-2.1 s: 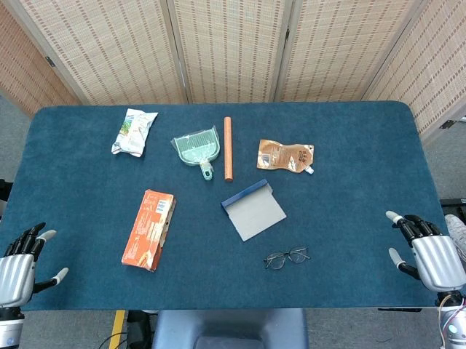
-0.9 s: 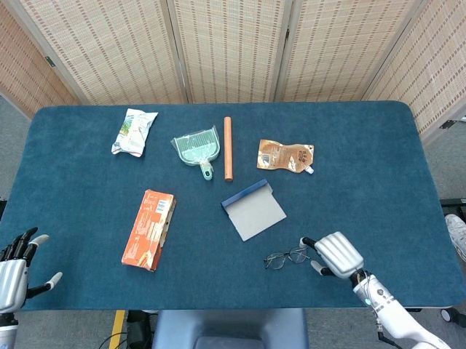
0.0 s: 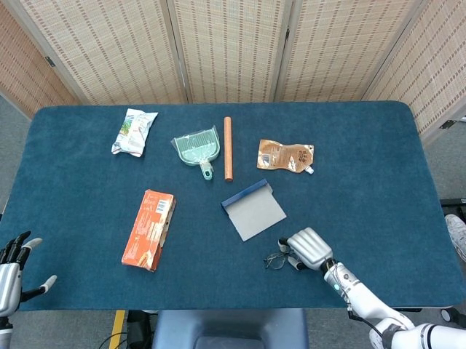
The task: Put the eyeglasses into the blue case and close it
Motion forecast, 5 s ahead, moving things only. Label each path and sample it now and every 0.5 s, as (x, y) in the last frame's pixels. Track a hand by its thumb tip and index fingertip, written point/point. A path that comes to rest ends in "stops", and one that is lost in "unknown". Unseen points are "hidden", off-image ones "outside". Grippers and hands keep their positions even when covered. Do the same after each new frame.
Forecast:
wire-rimmed eyeglasses: (287, 258) (287, 257) (277, 230) (258, 215) (250, 213) (250, 212) (248, 207) (245, 202) stops
left robot hand: (55, 276)/(41, 240) (52, 278)/(37, 241) (52, 278)/(37, 242) (46, 280)/(31, 244) (46, 281)/(30, 244) (47, 281)/(32, 245) (47, 282)/(31, 246) (48, 282)/(32, 246) stops
right robot hand: (289, 258)/(282, 249) (288, 255)/(284, 250) (280, 231)/(277, 225) (266, 222)/(255, 205) (259, 224)/(234, 185) (262, 223)/(238, 183) (255, 214)/(234, 174) (255, 214)/(237, 177) (272, 224)/(253, 193) (282, 224)/(272, 201) (279, 222)/(268, 200)

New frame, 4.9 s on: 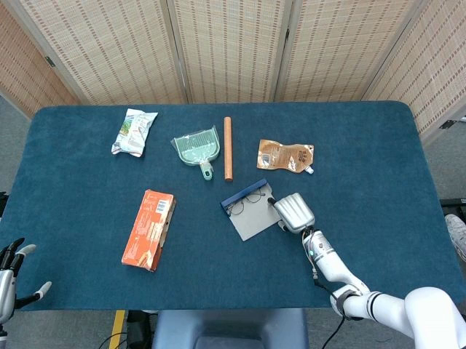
wire-rimmed eyeglasses: (245, 202) (245, 202) (237, 198) (237, 198) (252, 215) (256, 225) hidden hidden hidden hidden hidden
blue glasses case: (253, 210) (253, 209) (244, 204) (242, 200) (256, 216) (258, 224) (251, 221) (246, 216) stops
right robot hand: (279, 222)/(269, 200) (278, 222)/(267, 201) (268, 216)/(259, 199) (257, 213)/(250, 200) (273, 226)/(265, 213) (274, 228)/(266, 216) (264, 223)/(249, 203) (255, 219)/(234, 191) (253, 219)/(231, 190) (257, 222)/(236, 198) (255, 224)/(238, 202)

